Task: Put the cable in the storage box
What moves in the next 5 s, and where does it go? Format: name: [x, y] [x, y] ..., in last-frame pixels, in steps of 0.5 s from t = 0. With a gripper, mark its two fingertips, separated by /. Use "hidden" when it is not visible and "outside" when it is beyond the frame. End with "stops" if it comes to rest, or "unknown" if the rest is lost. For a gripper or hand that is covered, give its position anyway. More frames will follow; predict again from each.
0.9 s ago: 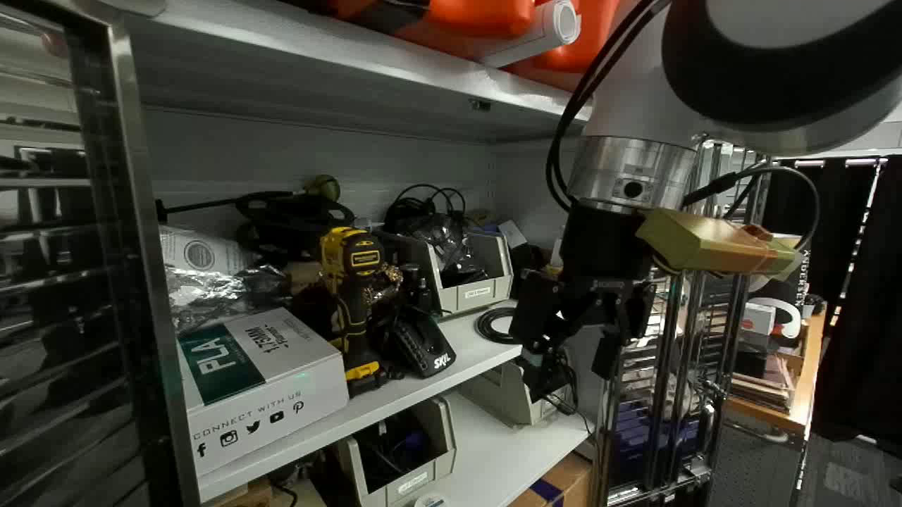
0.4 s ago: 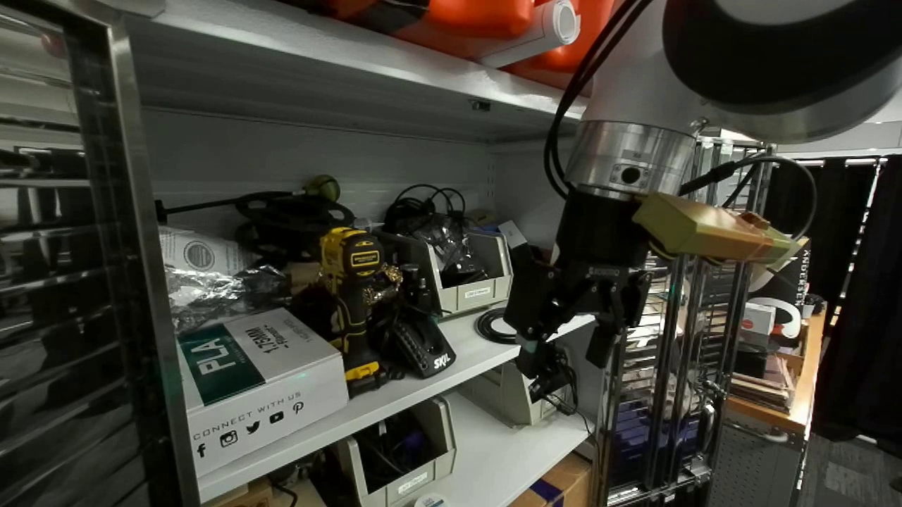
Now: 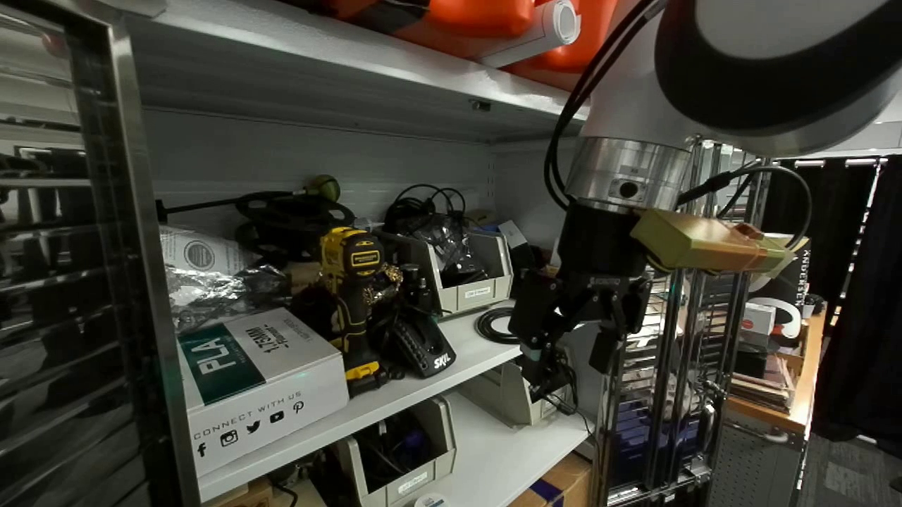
coiled black cable: [512, 325] [512, 325] [512, 325] [512, 325] [512, 325] [511, 330] [509, 337] [502, 297] [494, 258] [486, 222] [458, 228]
gripper: [595, 367]/[533, 379] [588, 353]/[536, 361] [574, 335]/[528, 332] [568, 323]/[523, 314] [571, 332]/[526, 325] [552, 337]/[528, 334] [551, 344]/[538, 343] [568, 322]/[555, 322] [568, 261]/[556, 261] [522, 231]/[512, 228] [476, 244]/[467, 241]

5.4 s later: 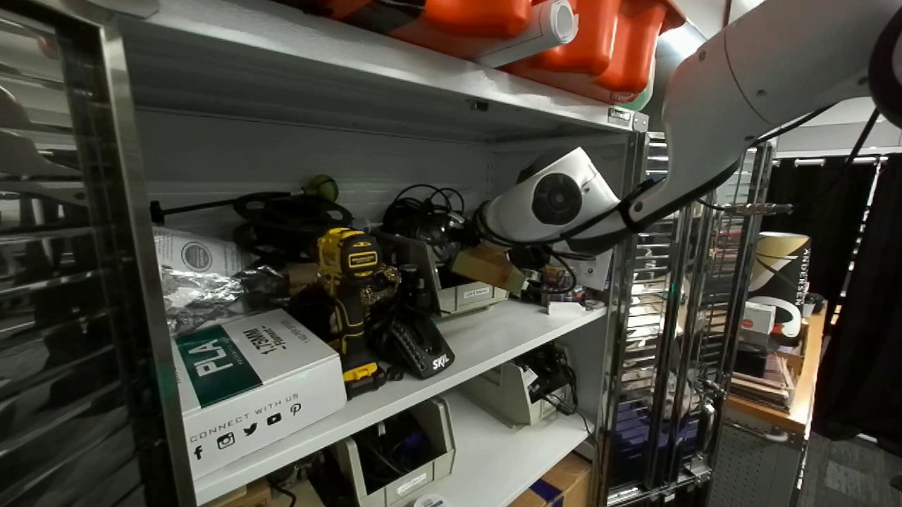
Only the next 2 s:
gripper: [470, 249]/[449, 241] [491, 257]/[454, 244] [546, 338]/[505, 324] [625, 436]/[577, 426] [652, 428]/[603, 418]

